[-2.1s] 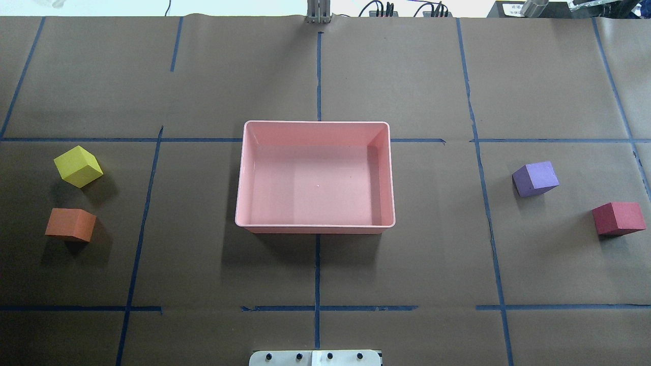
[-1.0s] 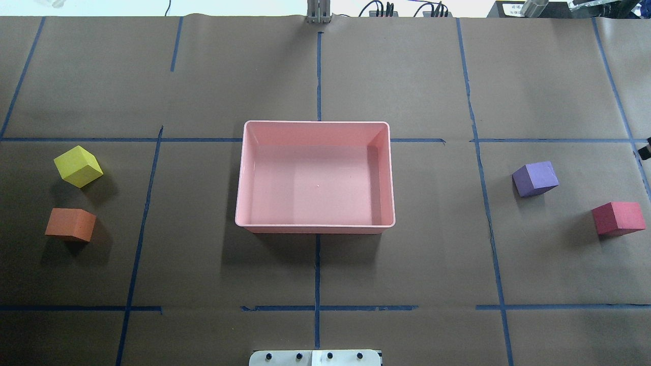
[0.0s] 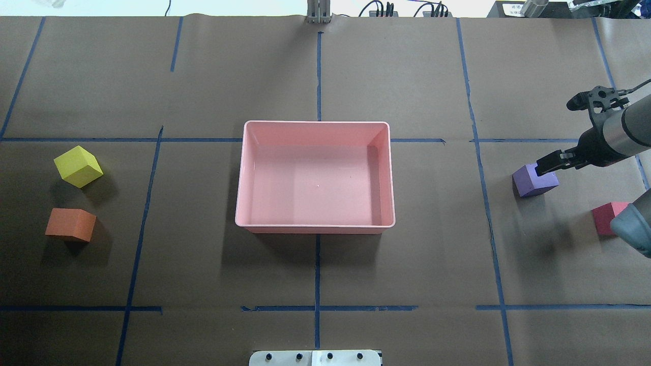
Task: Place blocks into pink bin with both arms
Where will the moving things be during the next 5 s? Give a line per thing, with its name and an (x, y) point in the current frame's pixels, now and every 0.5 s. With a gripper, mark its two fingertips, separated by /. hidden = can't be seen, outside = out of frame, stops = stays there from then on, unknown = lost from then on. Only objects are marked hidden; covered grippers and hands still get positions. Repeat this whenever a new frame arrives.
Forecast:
purple block: (535, 179) (535, 179) (531, 178) (505, 168) (442, 151) (359, 191) (347, 204) stops
robot's left gripper: outside outside outside outside outside outside outside outside/(15, 157) (16, 165)/(55, 152) (44, 175)/(82, 159) (55, 176)/(92, 161)
robot's right gripper: (535, 176)/(570, 169) (522, 183)/(556, 176) (515, 183)/(542, 177) (475, 156)/(498, 154) (403, 149)/(430, 152) (337, 186)/(365, 191) (321, 193)/(363, 200) (348, 160)/(390, 165) (406, 126)/(448, 126) (461, 106)/(502, 101) (471, 104)/(511, 97)

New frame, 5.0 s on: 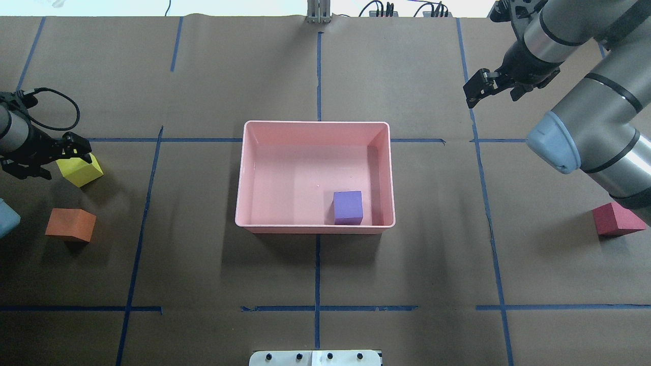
yellow block: (78, 166) (73, 173) (73, 174) (77, 172) (97, 157) (156, 129) (221, 129) (273, 149) (300, 161) stops
robot's left gripper: (55, 176)/(92, 161) (59, 175)/(95, 160) (61, 178)/(97, 164) (74, 179)/(98, 169) (90, 160)/(112, 152) (144, 123)/(166, 115) (224, 126)/(248, 120) (254, 152)/(293, 148) (257, 156)/(298, 152) stops
robot's right gripper: (471, 104)/(511, 97) (472, 104)/(512, 97) (473, 104)/(514, 97) (474, 105)/(515, 98) (481, 111)/(522, 104) (533, 126)/(573, 116) (599, 158)/(636, 146) (642, 198)/outside (634, 208)/outside (614, 214)/outside (609, 225)/(644, 220)

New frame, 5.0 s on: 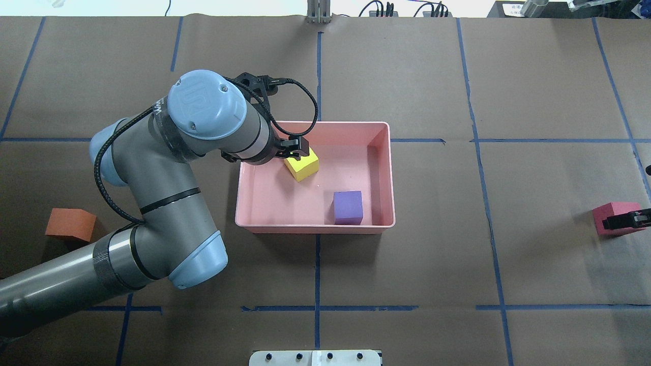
crimson block: (618, 219) (607, 213) (575, 203) (492, 184) (409, 164) (374, 169) (347, 177) (322, 184) stops
robot's left gripper: (256, 159)/(297, 156) (254, 161)/(295, 158) (216, 165)/(257, 171) (139, 154)/(178, 169) (44, 157)/(81, 176) (13, 177)/(53, 191) (10, 191)/(53, 197) (38, 207)/(78, 209) (44, 218)/(83, 221) (48, 227)/(86, 230) (62, 227)/(91, 229)
robot's right gripper: (609, 225)/(645, 220) (595, 218)/(619, 213) (562, 194)/(586, 190) (495, 155)/(524, 155) (395, 156)/(424, 160) (336, 175)/(365, 181) (326, 166)/(369, 172) (337, 158)/(381, 164) (349, 163)/(393, 169) stops

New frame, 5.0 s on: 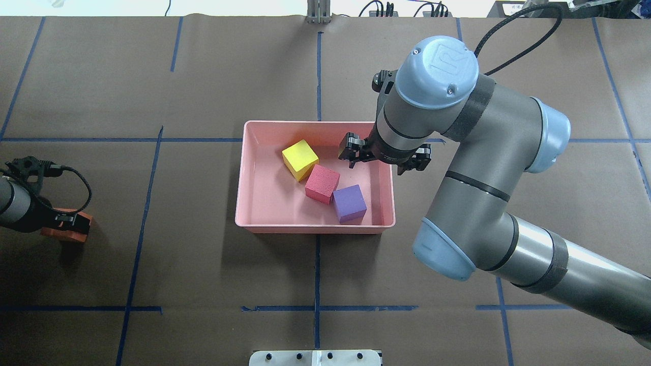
orange block: (66, 225) (82, 209) (119, 193) (208, 176) (253, 172) (278, 183) stops
robot's left gripper: (61, 227)/(91, 229) (78, 217)/(102, 220) (116, 185)/(143, 188) (194, 167)/(224, 166) (247, 172)/(287, 169) (196, 153)/(240, 161) (73, 105)/(113, 121) outside outside outside outside
robot's right gripper: (354, 164)/(397, 170) (355, 162)/(399, 168) (385, 151)/(429, 154) (457, 133)/(500, 128) (538, 126)/(579, 115) (638, 136)/outside outside outside outside stops

